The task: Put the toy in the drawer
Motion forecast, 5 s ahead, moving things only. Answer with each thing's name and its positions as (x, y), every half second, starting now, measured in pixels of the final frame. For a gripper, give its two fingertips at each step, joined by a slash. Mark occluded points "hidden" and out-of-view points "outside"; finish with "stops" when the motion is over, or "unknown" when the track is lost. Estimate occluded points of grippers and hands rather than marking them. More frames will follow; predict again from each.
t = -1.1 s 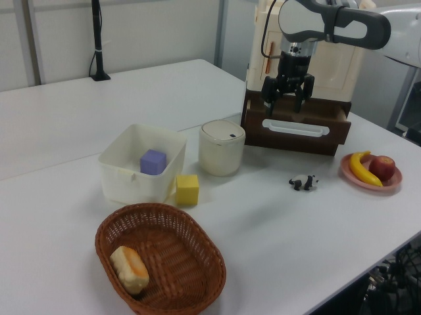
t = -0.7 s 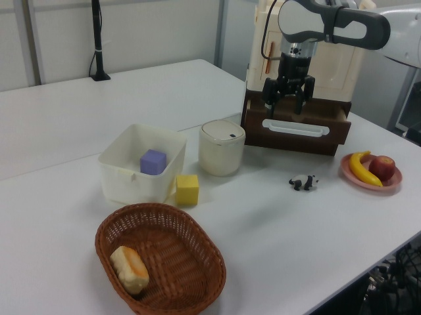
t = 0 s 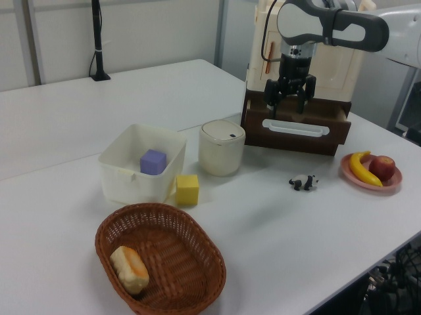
black and white toy panda: (304, 182) (304, 182) (304, 182) (304, 182) (304, 179) (299, 153) (295, 112) (301, 109) (302, 117) stops
gripper: (298, 113)/(273, 117) (300, 125)/(285, 137) (295, 148)/(290, 164) (293, 170)/(291, 187) (294, 182)/(294, 192) (290, 157)/(289, 163) (284, 110)/(281, 116) (303, 95)/(298, 100) (300, 110)/(294, 117) (305, 92)/(288, 104) (307, 100)/(287, 107)

